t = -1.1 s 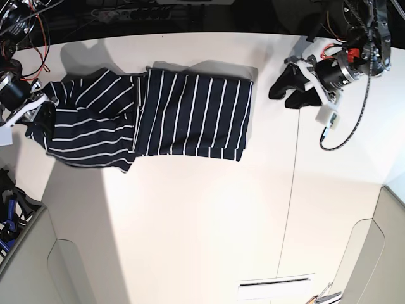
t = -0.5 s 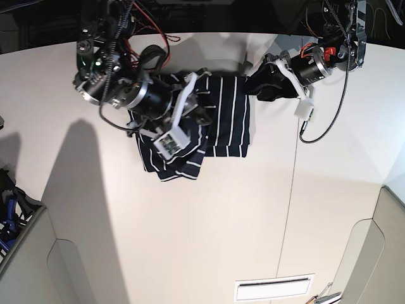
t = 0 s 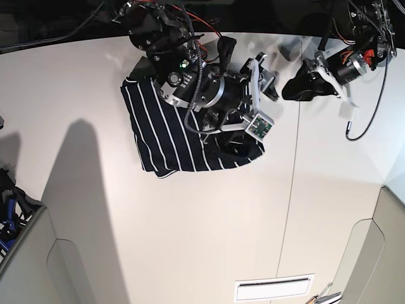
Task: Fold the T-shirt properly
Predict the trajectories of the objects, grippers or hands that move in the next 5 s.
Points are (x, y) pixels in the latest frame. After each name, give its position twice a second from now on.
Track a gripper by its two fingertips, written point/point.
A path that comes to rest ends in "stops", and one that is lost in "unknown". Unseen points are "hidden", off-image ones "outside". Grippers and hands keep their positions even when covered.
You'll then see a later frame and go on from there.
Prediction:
navy T-shirt with white stripes: (192, 120) (192, 118) (192, 118) (192, 118) (197, 123) (204, 132) (210, 136) (220, 134) stops
robot's left gripper: (297, 99)/(285, 95) (296, 106)/(293, 104) (240, 84)/(238, 82) (199, 65)/(197, 63) (209, 83)/(206, 81) (248, 124)/(245, 123) (254, 159)/(251, 158) (256, 177)/(254, 176) (285, 157)/(282, 155) (303, 94)/(300, 92) (295, 12)/(292, 11)
robot's right gripper: (273, 101)/(253, 127) (248, 144)/(223, 166) (149, 196)/(149, 197) (156, 178)/(156, 178) (165, 173)/(165, 173) (164, 167)/(164, 167) (179, 130)/(179, 130) (202, 129)/(202, 129) (157, 131)/(157, 131) (127, 81)/(127, 81) (108, 18)/(108, 18)

